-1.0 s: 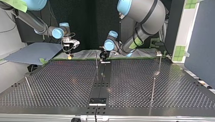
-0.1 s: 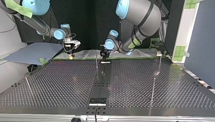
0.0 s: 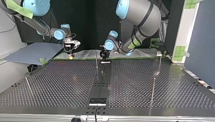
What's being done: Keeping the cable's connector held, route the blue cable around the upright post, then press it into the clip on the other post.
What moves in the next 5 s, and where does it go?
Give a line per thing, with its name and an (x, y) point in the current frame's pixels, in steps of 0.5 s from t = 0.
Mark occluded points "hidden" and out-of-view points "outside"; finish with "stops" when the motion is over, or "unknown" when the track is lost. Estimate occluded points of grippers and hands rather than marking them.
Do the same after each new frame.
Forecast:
thin blue cable: (102, 60) (102, 61) (102, 62) (102, 59) (102, 57) (101, 55) (100, 55) (100, 55) (100, 54) (104, 53) (107, 52)
robot's left gripper: (101, 58) (101, 60) (103, 61) (101, 57) (102, 52) (100, 50) (98, 51) (98, 52) (99, 52) (105, 48) (112, 44)

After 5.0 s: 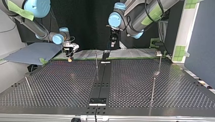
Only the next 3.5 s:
robot's left gripper: (112, 44) (120, 39) (126, 33) (127, 30) stops

